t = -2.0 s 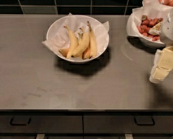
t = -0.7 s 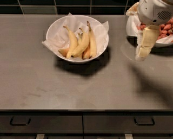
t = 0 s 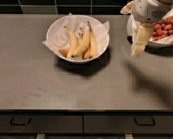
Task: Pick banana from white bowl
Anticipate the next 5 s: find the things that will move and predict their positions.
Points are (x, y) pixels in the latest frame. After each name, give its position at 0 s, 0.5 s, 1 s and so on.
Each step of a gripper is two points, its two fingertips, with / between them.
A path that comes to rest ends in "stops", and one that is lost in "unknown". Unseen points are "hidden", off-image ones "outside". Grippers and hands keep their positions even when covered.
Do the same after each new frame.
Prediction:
robot gripper: (134, 56)/(121, 12) (124, 48)/(107, 6) (117, 44)/(98, 4) (112, 43)/(94, 4) (106, 42)/(89, 4) (102, 44)/(85, 7) (96, 45)/(79, 11) (92, 43)/(79, 16) (88, 41)/(79, 22) (89, 44)/(76, 21) (89, 47)/(74, 20)

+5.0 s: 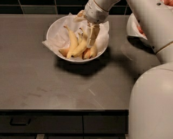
yellow banana: (82, 44) (82, 44) (82, 44) (82, 44) (82, 44) (82, 44) (82, 45) (82, 47) (81, 46) (81, 41) (81, 33)
robot gripper: (89, 47)/(74, 20) (89, 50)/(74, 24) (89, 52)/(74, 27) (90, 54)/(74, 30) (89, 55)/(75, 31) (89, 56)/(75, 33) (88, 57)/(75, 35) (87, 55)/(78, 41) (87, 51)/(82, 40) (89, 45)/(85, 34) (90, 38)/(87, 26)

